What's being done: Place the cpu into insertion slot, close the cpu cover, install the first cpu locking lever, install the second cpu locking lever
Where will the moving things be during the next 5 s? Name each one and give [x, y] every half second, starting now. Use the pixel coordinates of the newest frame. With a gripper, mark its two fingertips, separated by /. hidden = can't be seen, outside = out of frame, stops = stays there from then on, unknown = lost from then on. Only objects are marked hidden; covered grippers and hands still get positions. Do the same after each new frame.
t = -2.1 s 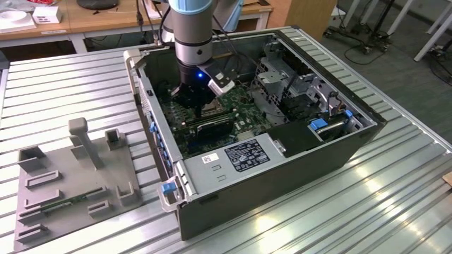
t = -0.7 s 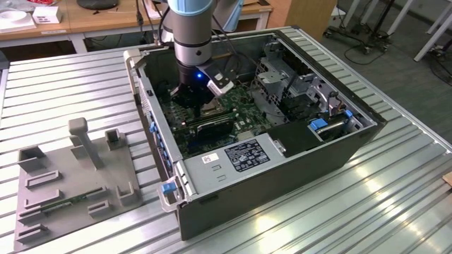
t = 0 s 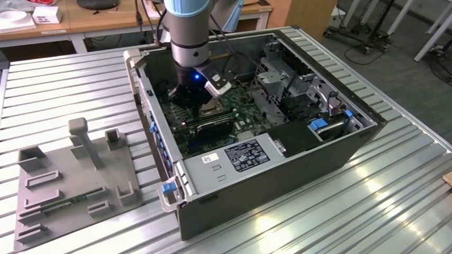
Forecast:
gripper: [196, 117]/[196, 117] [196, 117]/[196, 117] [196, 118]/[195, 118] [196, 118]/[195, 118] [196, 118]/[196, 118] [196, 115]/[196, 116] [196, 113]/[195, 113] [196, 112]/[196, 112] [199, 111]/[198, 111] [202, 110]/[202, 111] [207, 109]/[206, 110]

